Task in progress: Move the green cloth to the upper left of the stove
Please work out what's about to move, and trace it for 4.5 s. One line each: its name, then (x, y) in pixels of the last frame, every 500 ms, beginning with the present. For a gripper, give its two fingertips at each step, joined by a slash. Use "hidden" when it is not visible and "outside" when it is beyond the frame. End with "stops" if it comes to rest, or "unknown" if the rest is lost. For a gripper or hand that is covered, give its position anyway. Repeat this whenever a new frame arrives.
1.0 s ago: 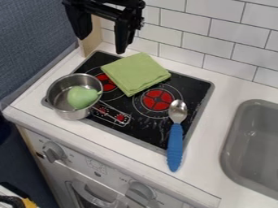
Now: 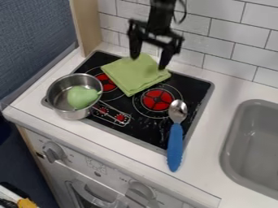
green cloth: (136, 73) (136, 73) (136, 73) (132, 72) (126, 71) (113, 66) (107, 63) (105, 63) stops
black robot gripper: (134, 59)/(161, 69) (123, 65)/(147, 75) (118, 68)/(141, 77) (115, 69)/(138, 76) (108, 67)/(134, 73) (96, 63)/(121, 69) (89, 60)/(114, 66) (86, 59)/(112, 64) (79, 50)/(106, 55) (88, 42)/(116, 48)

